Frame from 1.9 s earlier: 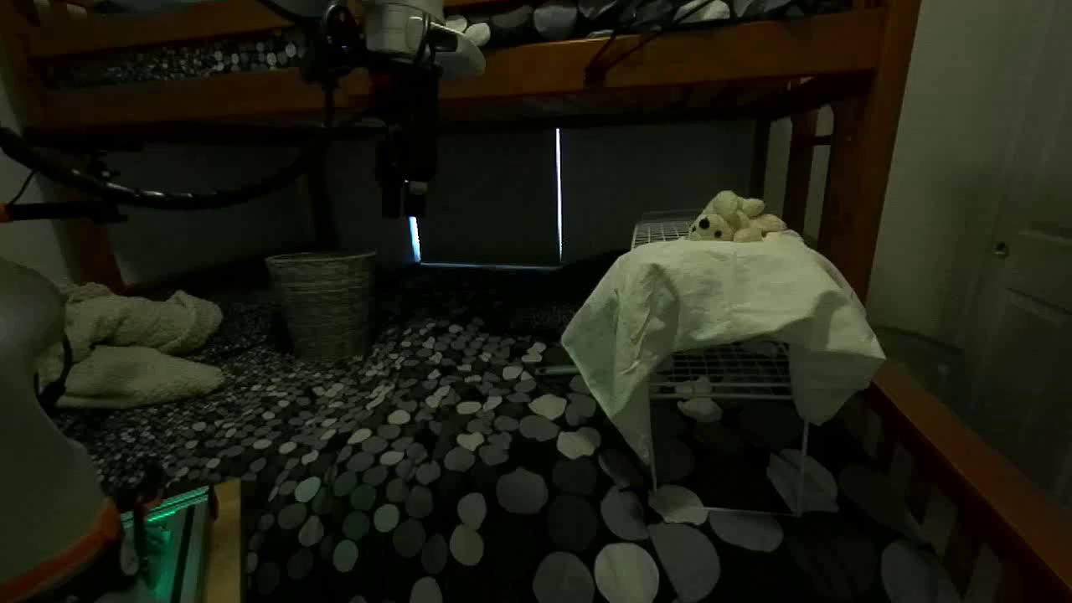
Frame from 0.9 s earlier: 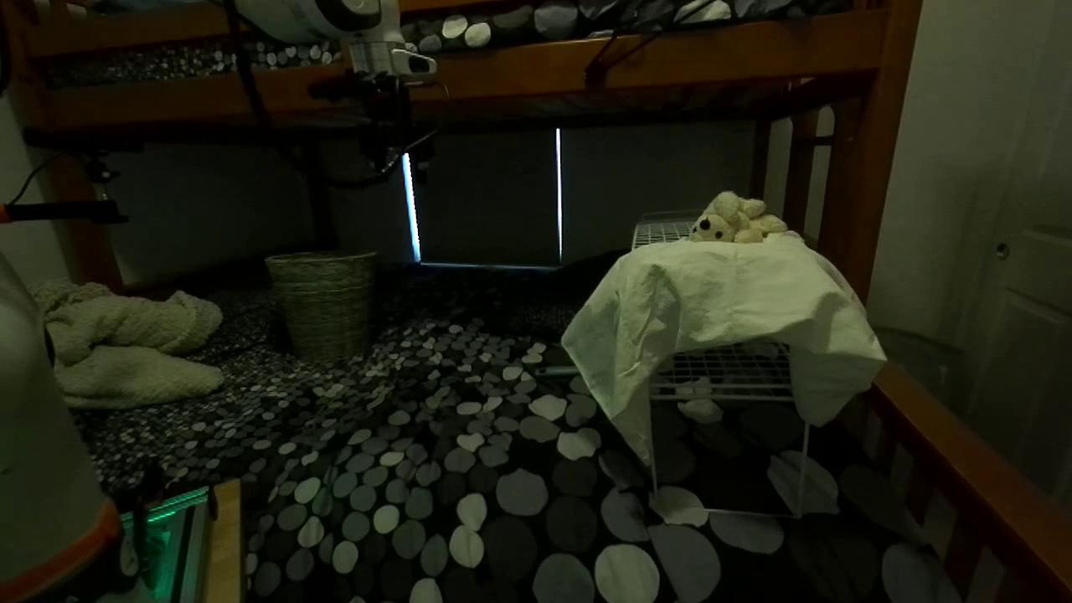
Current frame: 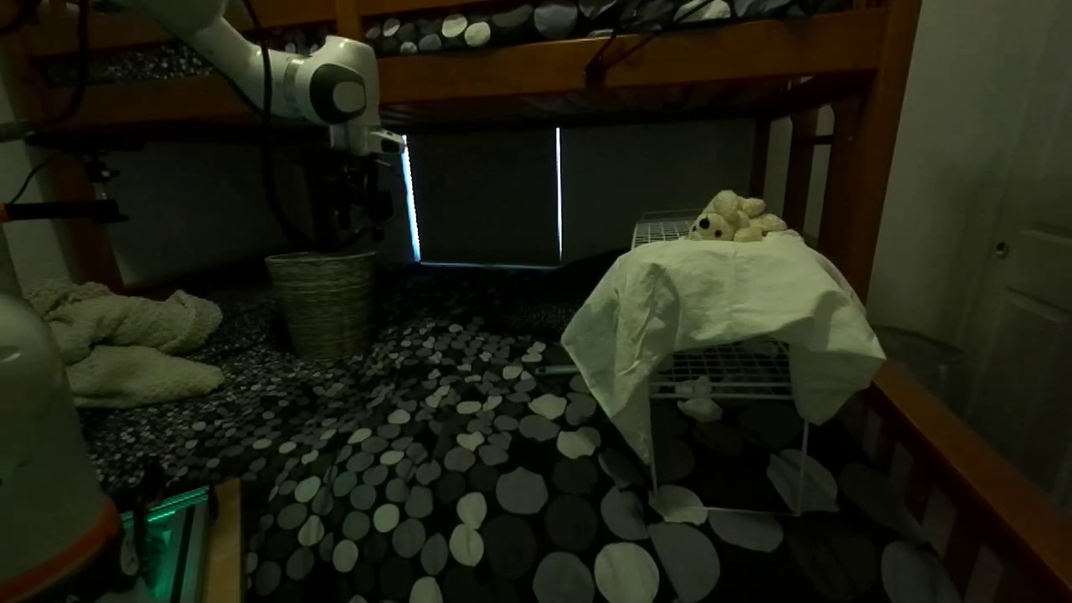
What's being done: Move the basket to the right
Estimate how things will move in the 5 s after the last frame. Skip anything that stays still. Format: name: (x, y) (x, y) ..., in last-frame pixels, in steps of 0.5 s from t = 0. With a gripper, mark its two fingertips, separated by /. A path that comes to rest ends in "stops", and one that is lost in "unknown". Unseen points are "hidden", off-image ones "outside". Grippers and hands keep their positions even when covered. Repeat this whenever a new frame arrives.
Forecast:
woven wicker basket: (325, 307) (325, 307) (325, 307) (325, 307) (325, 307) (325, 307) (326, 306) (328, 305) (337, 301) (341, 300) (346, 299)
gripper: (381, 237)/(350, 227) (361, 275)/(329, 266) (365, 260)/(339, 246) (370, 238)/(351, 217) (367, 254)/(352, 237) (368, 270)/(350, 258) (374, 274)/(361, 267) (372, 272)/(369, 271) stops

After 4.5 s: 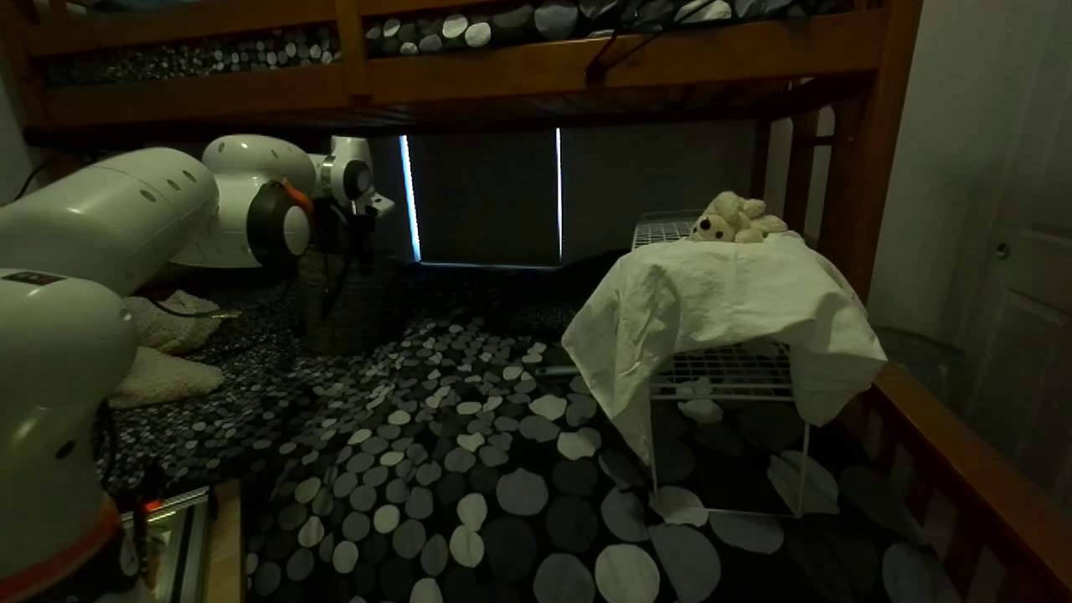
woven wicker basket: (342, 300) (347, 299) (352, 297) (356, 296) (352, 300) (350, 305) (354, 305) (358, 305) (361, 304) stops
gripper: (369, 271)/(368, 269) (374, 265)/(374, 263) (358, 255)/(358, 254) (348, 264)/(350, 262) (327, 268)/(330, 266) (315, 272)/(318, 271) (315, 272)/(318, 271) (319, 271)/(322, 269) (325, 263)/(329, 262) (304, 257)/(309, 255) (315, 253)/(320, 252)

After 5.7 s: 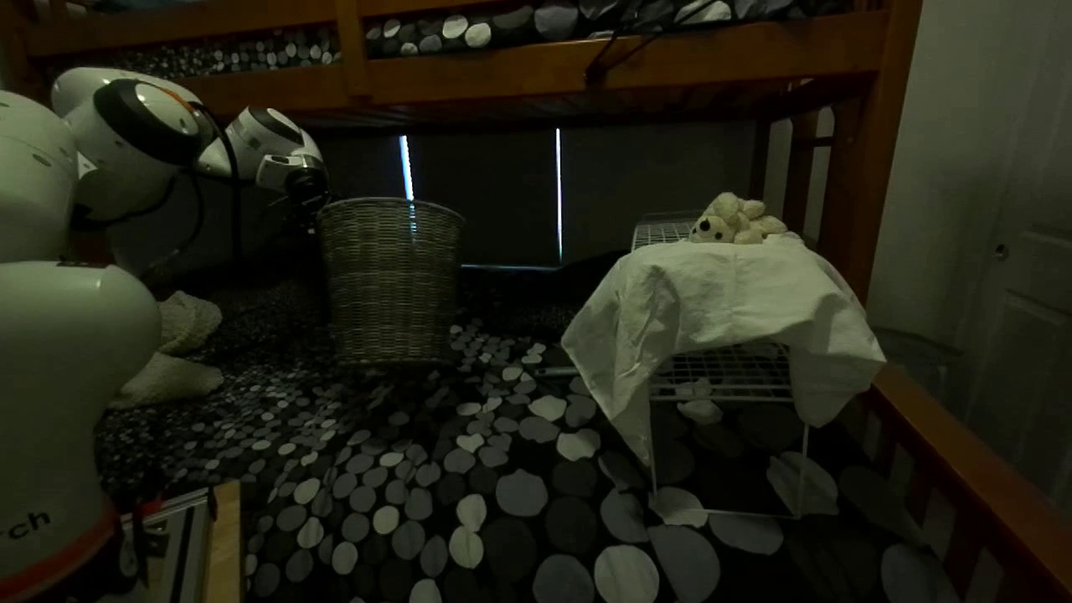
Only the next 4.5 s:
woven wicker basket: (390, 280) (389, 281) (422, 262) (441, 258) (461, 265) (477, 285) (472, 322) (507, 339) (531, 353) (532, 371)
gripper: (325, 236)/(330, 234) (323, 236)/(328, 234) (359, 223)/(364, 220) (367, 233)/(371, 230) (406, 222)/(410, 218) (404, 257)/(408, 254) (396, 283)/(401, 279) (432, 315)/(437, 311) (456, 337)/(461, 332) (450, 341)/(476, 319)

